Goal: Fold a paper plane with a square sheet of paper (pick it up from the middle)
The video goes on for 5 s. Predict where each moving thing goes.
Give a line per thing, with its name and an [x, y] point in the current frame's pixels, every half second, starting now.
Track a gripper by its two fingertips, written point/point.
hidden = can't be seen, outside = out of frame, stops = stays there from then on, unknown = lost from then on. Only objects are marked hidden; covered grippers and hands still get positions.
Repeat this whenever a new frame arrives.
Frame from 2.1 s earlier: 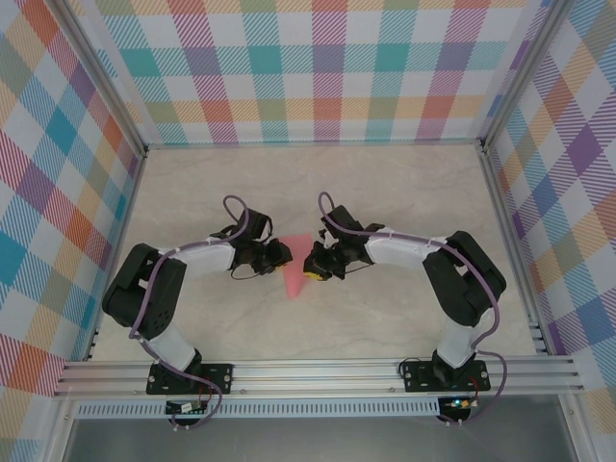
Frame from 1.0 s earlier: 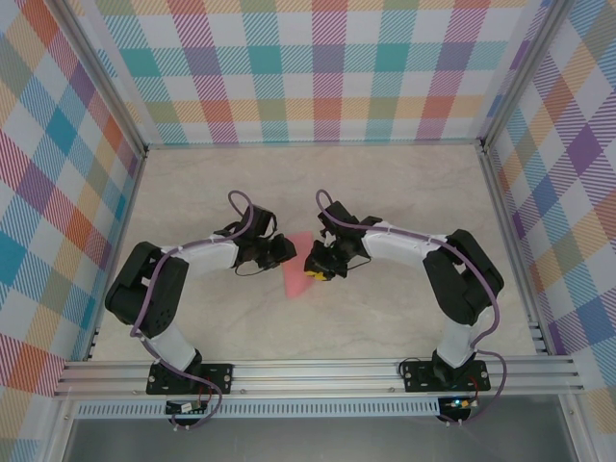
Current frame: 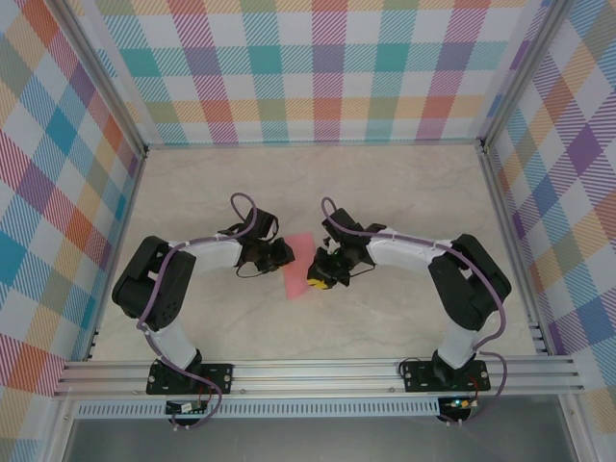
robot's left gripper: [289, 262]/[293, 260] [290, 261]/[293, 259] [280, 253]/[284, 251] [271, 262]/[275, 260] [269, 268]/[273, 266] [273, 272]/[276, 270] [276, 273]/[280, 272] [279, 275]/[283, 273] [281, 277]/[285, 275] [280, 277]/[284, 275] [274, 276]/[278, 274]
robot's right gripper: [309, 283]/[311, 284] [302, 276]/[304, 277] [298, 274]/[299, 275] [293, 271]/[295, 272] [290, 272]/[292, 272] [289, 272]/[291, 273] [289, 272]/[291, 273] [289, 273]/[291, 274] [288, 273]/[290, 273] stops

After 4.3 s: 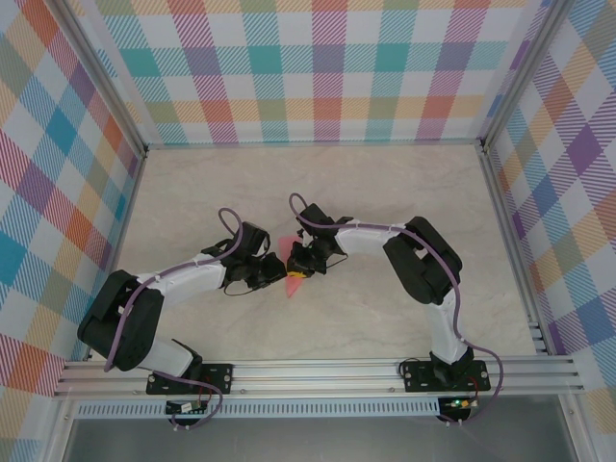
robot's left gripper: [281, 277]/[285, 275] [276, 276]/[279, 275] [275, 277]/[279, 276] [286, 278]/[288, 276] [289, 282]/[290, 281] [291, 290]/[291, 290] stops

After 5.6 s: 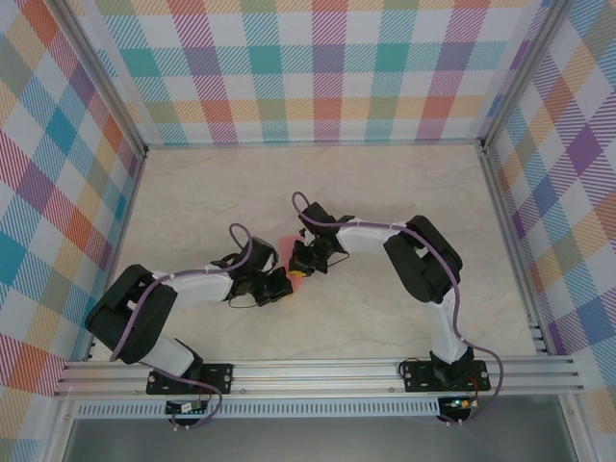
robot's left gripper: [292, 293]/[292, 293] [291, 293]/[291, 293] [291, 293]/[291, 293] [291, 293]/[291, 293] [290, 293]/[290, 293] [289, 293]/[289, 293] [288, 293]/[288, 293] [284, 292]/[286, 291] [285, 272]/[290, 270] [284, 275]/[285, 274] [305, 279]/[306, 279]
robot's right gripper: [291, 274]/[291, 274] [291, 272]/[293, 272] [300, 273]/[301, 273] [296, 279]/[297, 279] [297, 279]/[298, 280] [301, 273]/[302, 273] [312, 260]/[313, 260] [315, 247]/[318, 248] [320, 259]/[323, 260] stops

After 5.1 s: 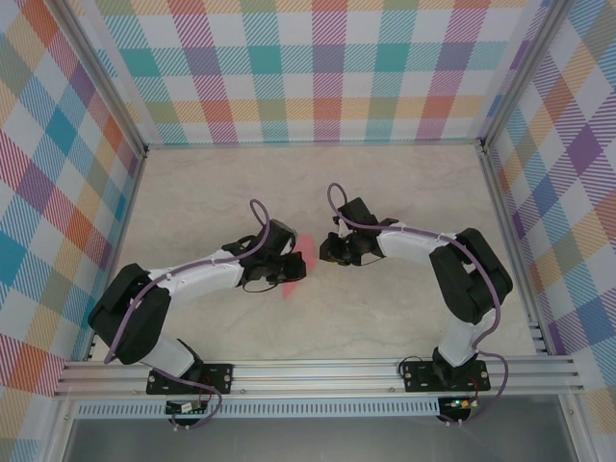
robot's left gripper: [303, 273]/[304, 273] [292, 270]/[293, 270] [291, 273]/[291, 273] stops
robot's right gripper: [321, 257]/[325, 259] [322, 257]/[326, 259] [322, 258]/[326, 259] [320, 259]/[324, 260] [308, 264]/[310, 265] [300, 266]/[301, 267] [301, 270]/[302, 270] [303, 269]/[304, 269] [310, 264]/[311, 264] [309, 256]/[311, 257] [304, 270]/[305, 270]

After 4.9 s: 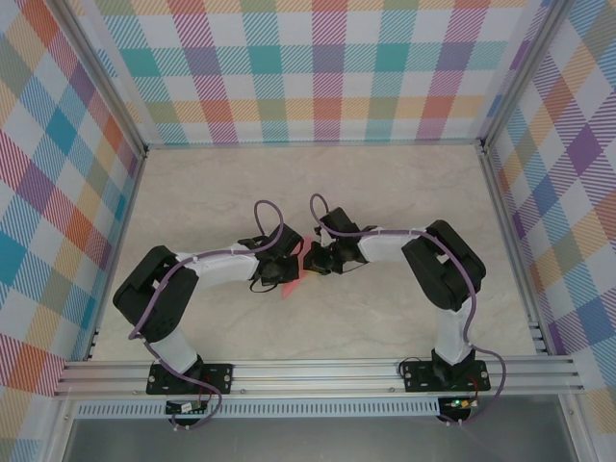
robot's left gripper: [289, 275]/[289, 275] [297, 263]/[297, 263] [298, 280]/[299, 280] [296, 284]/[296, 284] [284, 292]/[284, 292] [282, 293]/[282, 293] [281, 293]/[281, 293] [289, 283]/[291, 282] [289, 289]/[289, 289] stops
robot's right gripper: [304, 269]/[305, 269] [305, 270]/[306, 270] [305, 269]/[306, 270] [305, 269]/[306, 269] [305, 269]/[306, 270] [299, 268]/[300, 269] [292, 277]/[293, 277] [293, 279]/[294, 279] [292, 276]/[293, 276] [293, 277]/[294, 278] [292, 284]/[293, 284]

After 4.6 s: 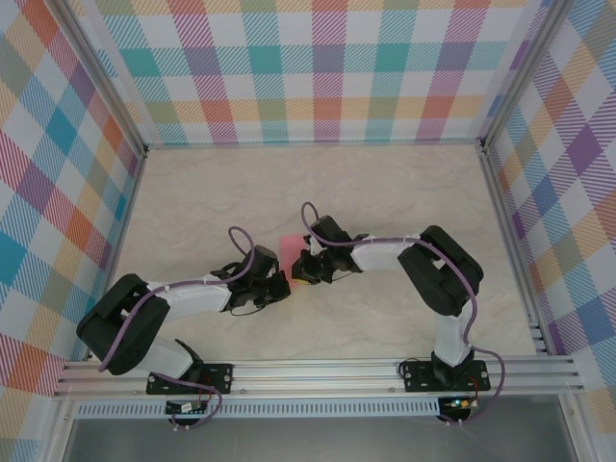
robot's left gripper: [287, 290]/[287, 290] [284, 290]/[284, 290] [282, 292]/[282, 292] [289, 284]/[289, 284] [288, 288]/[288, 288] [287, 288]/[287, 288] [287, 289]/[287, 289] [284, 285]/[287, 283] [282, 276]/[282, 276] stops
robot's right gripper: [292, 279]/[293, 279] [292, 283]/[293, 284] [292, 283]/[293, 283] [292, 283]/[293, 284] [292, 283]/[293, 283] [293, 281]/[294, 282] [310, 261]/[311, 261] [316, 257]/[324, 260] [309, 264]/[318, 269] [302, 265]/[310, 269] [303, 268]/[304, 269]

